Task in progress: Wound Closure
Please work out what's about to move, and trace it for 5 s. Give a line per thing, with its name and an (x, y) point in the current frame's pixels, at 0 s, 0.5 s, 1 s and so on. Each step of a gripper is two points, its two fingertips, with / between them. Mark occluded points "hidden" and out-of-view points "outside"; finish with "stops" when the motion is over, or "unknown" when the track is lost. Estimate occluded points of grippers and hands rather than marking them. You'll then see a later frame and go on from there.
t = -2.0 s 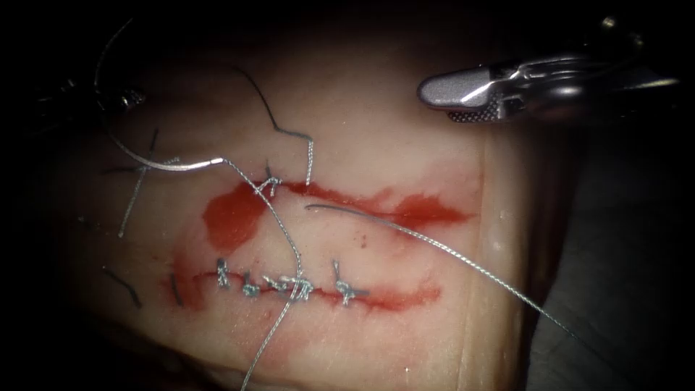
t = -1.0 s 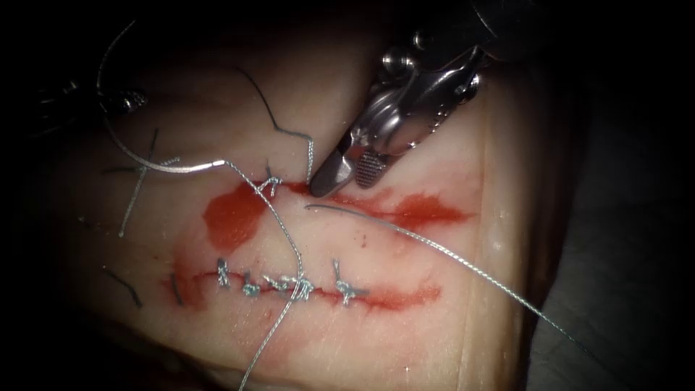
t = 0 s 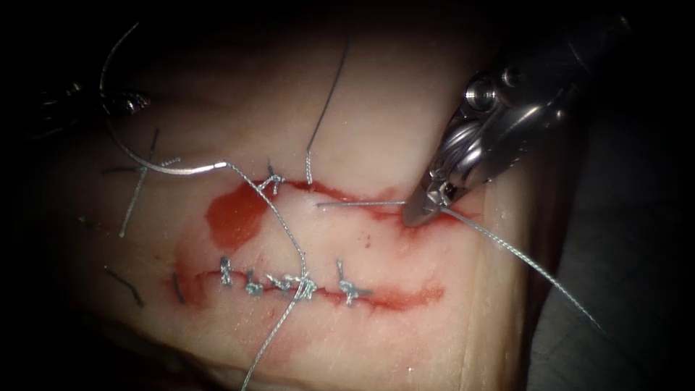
curved suture needle: (126, 149) (127, 150) (122, 130) (113, 171) (137, 235) (137, 235) (137, 235) (137, 235) (137, 235) (136, 231) (135, 227)
braided suture thread: (380, 203) (391, 213) (391, 207) (391, 219) (391, 223) (394, 223) (397, 224) (399, 224) (401, 224) (308, 228) (191, 233)
left gripper: (150, 100)/(149, 105) (151, 101)/(150, 106) (152, 95)/(151, 101) (119, 106)/(124, 119) (138, 145)/(142, 166) (316, 239)/(313, 265) (470, 318)/(460, 346) (526, 331)/(514, 351) (581, 345)/(567, 355) (414, 242)/(405, 250) (191, 111)/(189, 117)
right gripper: (406, 223)/(413, 224) (479, 243)/(484, 247) (482, 222)/(486, 227) (528, 47)/(533, 61) (517, 30)/(516, 44) (530, 31)/(529, 45) (540, 31)/(539, 46) (540, 30)/(539, 45) (541, 30)/(540, 45) (443, 45)/(452, 47) (322, 65)/(341, 50)

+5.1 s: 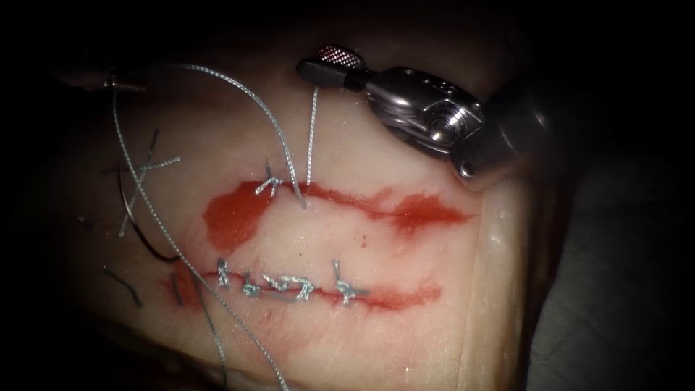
braided suture thread: (167, 234) (182, 213) (202, 202) (209, 194) (195, 191) (202, 198) (210, 211) (205, 231) (198, 238) (184, 223) (189, 223)
left gripper: (147, 85)/(146, 90) (185, 66)/(184, 72) (230, 86)/(228, 93) (251, 124)/(248, 130) (232, 101)/(230, 108) (244, 122)/(241, 128) (259, 157)/(256, 163) (259, 201)/(256, 207) (257, 197)/(254, 204) (244, 106)/(243, 117) (249, 90)/(248, 100)
right gripper: (298, 68)/(319, 51) (275, 103)/(299, 73) (256, 128)/(274, 94) (241, 141)/(248, 113) (253, 142)/(261, 116) (243, 143)/(250, 113) (231, 140)/(237, 109) (235, 126)/(246, 102) (236, 129)/(252, 105) (225, 159)/(239, 130) (220, 174)/(229, 146)

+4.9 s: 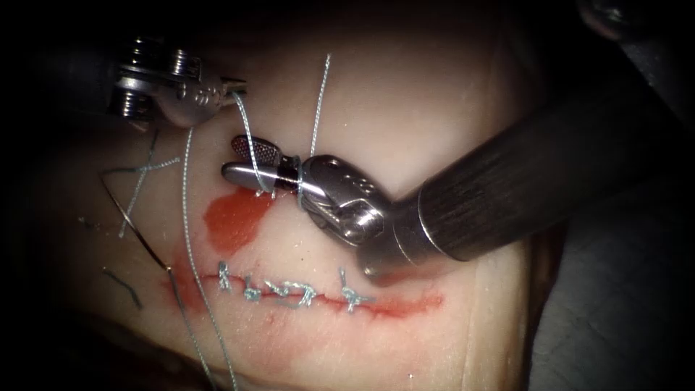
braided suture thread: (188, 223) (191, 223) (185, 219) (180, 219) (176, 222) (174, 228) (176, 228) (181, 230) (184, 230) (185, 229) (183, 220)
left gripper: (247, 83)/(245, 92) (257, 119)/(256, 130) (252, 140)/(250, 149) (252, 157)/(250, 166) (248, 169)/(246, 177) (253, 188)/(251, 194) (256, 176)/(254, 182) (268, 173)/(266, 180) (284, 176)/(281, 182) (281, 169)/(279, 176) (265, 152)/(262, 160)
right gripper: (221, 171)/(232, 142) (216, 189)/(216, 160) (226, 167)/(225, 143) (232, 147)/(232, 125) (243, 134)/(252, 115) (255, 130)/(278, 116) (256, 144)/(285, 134) (276, 139)/(305, 130) (291, 129)/(321, 123) (294, 129)/(320, 125) (293, 138)/(305, 135)

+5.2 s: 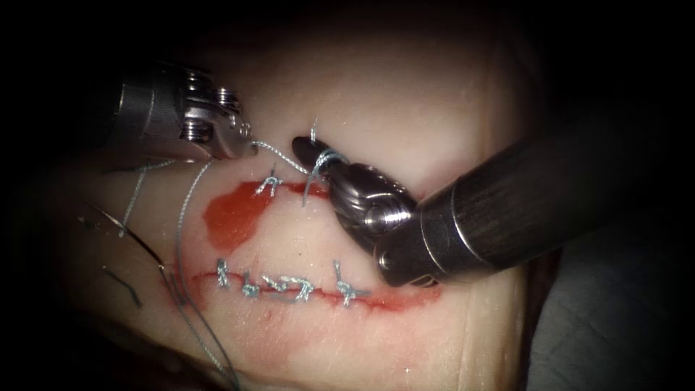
braided suture thread: (182, 217) (182, 195) (191, 188) (225, 179) (239, 179) (245, 179) (235, 184) (214, 191) (198, 202) (206, 218) (223, 228)
left gripper: (258, 146)/(255, 153) (255, 73)/(248, 77) (263, 50)/(256, 54) outside outside outside outside outside (268, 36)/(265, 42) (258, 132)/(255, 139) (264, 193)/(259, 199)
right gripper: (293, 141)/(300, 139) (276, 192)/(280, 187) (265, 226)/(269, 219) (250, 247)/(254, 240) (244, 257)/(248, 251) (245, 256)/(250, 250) (260, 243)/(273, 226) (282, 225)/(308, 189) (279, 200)/(312, 156) (249, 154)/(280, 118) (235, 121)/(262, 85)

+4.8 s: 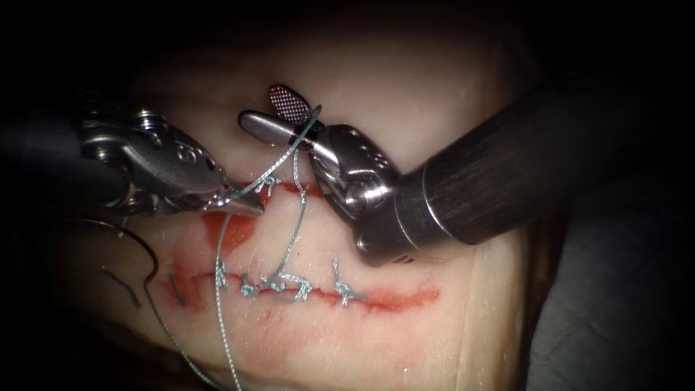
braided suture thread: (225, 228) (220, 228) (226, 228) (227, 250) (225, 255) (225, 255) (226, 261) (224, 267) (210, 270) (196, 273) (197, 263)
left gripper: (265, 209)/(261, 215) (262, 171)/(257, 176) (271, 122)/(266, 128) (295, 147)/(291, 152) (300, 173)/(294, 177) (294, 171)/(289, 176) (269, 195)/(264, 199) (236, 223)/(231, 227) (175, 268)/(169, 273) (114, 312)/(107, 318) (106, 282)/(101, 288)
right gripper: (239, 118)/(271, 87) (230, 126)/(248, 83) (241, 156)/(235, 110) (263, 243)/(244, 192) (293, 249)/(264, 201) (293, 273)/(256, 230) (291, 242)/(273, 219) (292, 212)/(288, 205) (302, 184)/(301, 177) (312, 156)/(314, 149) (325, 135)/(339, 125)

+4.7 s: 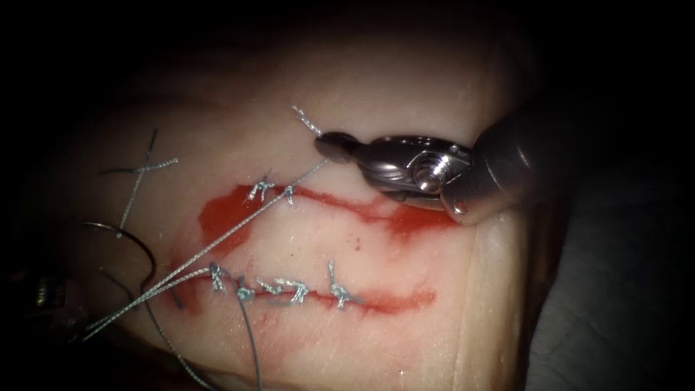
braided suture thread: (190, 274) (204, 253) (218, 232) (252, 227) (264, 235) (240, 239) (257, 239) (271, 245) (265, 254) (260, 260) (257, 265)
left gripper: (89, 332)/(82, 339) (122, 238)/(116, 244) (154, 144)/(150, 150) (240, 93)/(236, 100) (287, 97)/(284, 104) (278, 147)/(274, 154) (264, 127)/(260, 134) (266, 105)/(264, 112) (282, 125)/(279, 131) (290, 152)/(286, 158) (292, 177)/(288, 184)
right gripper: (316, 144)/(319, 138) (334, 126)/(357, 113) (351, 108)/(395, 88) (325, 108)/(370, 79) (289, 151)/(309, 111) (266, 148)/(278, 112) (261, 151)/(282, 116) (257, 169)/(274, 128) (245, 176)/(254, 135) (250, 169)/(265, 137) (264, 159)/(292, 138)

